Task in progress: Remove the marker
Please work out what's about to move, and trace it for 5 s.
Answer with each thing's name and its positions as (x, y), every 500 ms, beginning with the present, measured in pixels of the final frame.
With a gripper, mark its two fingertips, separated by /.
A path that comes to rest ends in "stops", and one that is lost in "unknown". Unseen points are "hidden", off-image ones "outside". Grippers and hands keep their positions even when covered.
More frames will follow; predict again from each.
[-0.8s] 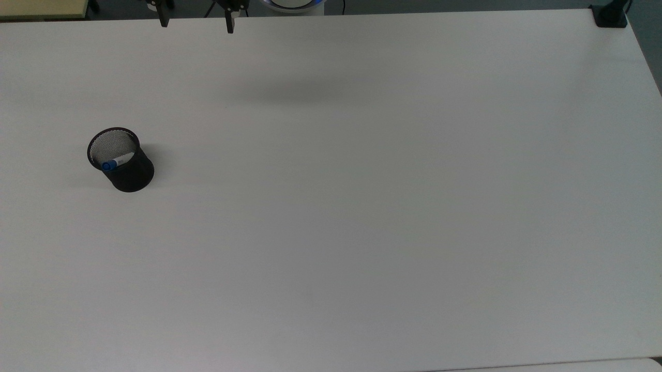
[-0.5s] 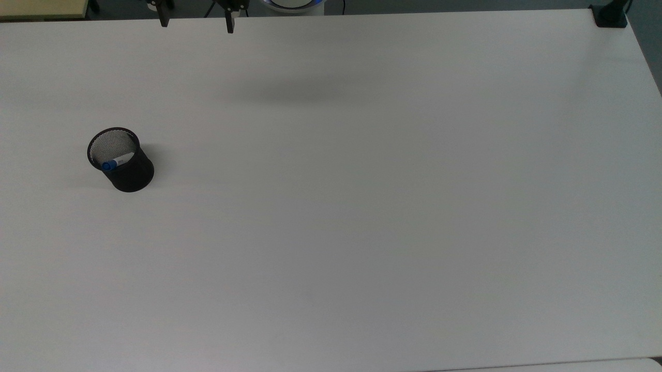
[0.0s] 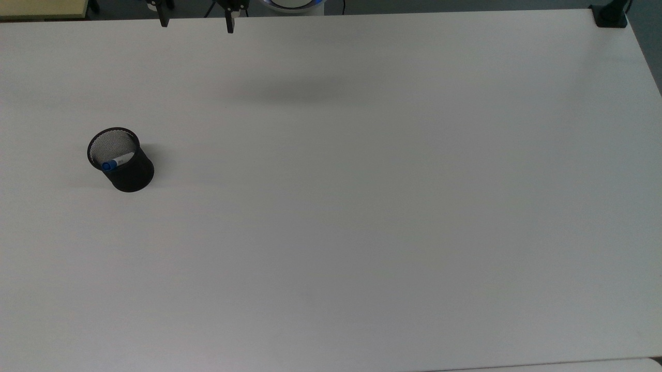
white marker with blue cap: (123, 160) (123, 160) (123, 160) (123, 160) (123, 160) (121, 159) (104, 142) (162, 108) (217, 125) (244, 161) (248, 172)
gripper: (168, 24)/(227, 29) (119, 17)/(180, 13) (66, 58)/(127, 58) (67, 130)/(121, 134) (84, 162)/(121, 166) (103, 176)/(112, 177) (82, 156)/(92, 157) (136, 101)/(147, 101) (220, 154)/(229, 154) (234, 194)/(243, 195) (229, 198)/(256, 202)

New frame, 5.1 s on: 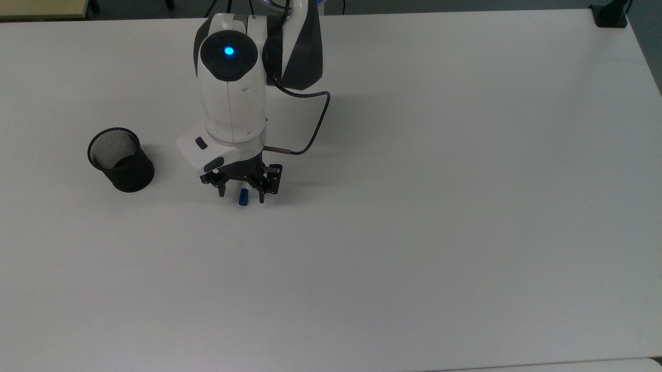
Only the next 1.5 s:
gripper: (225, 197)/(259, 202) (193, 126)/(246, 137) (186, 21)/(242, 33) (188, 24)/(244, 30)

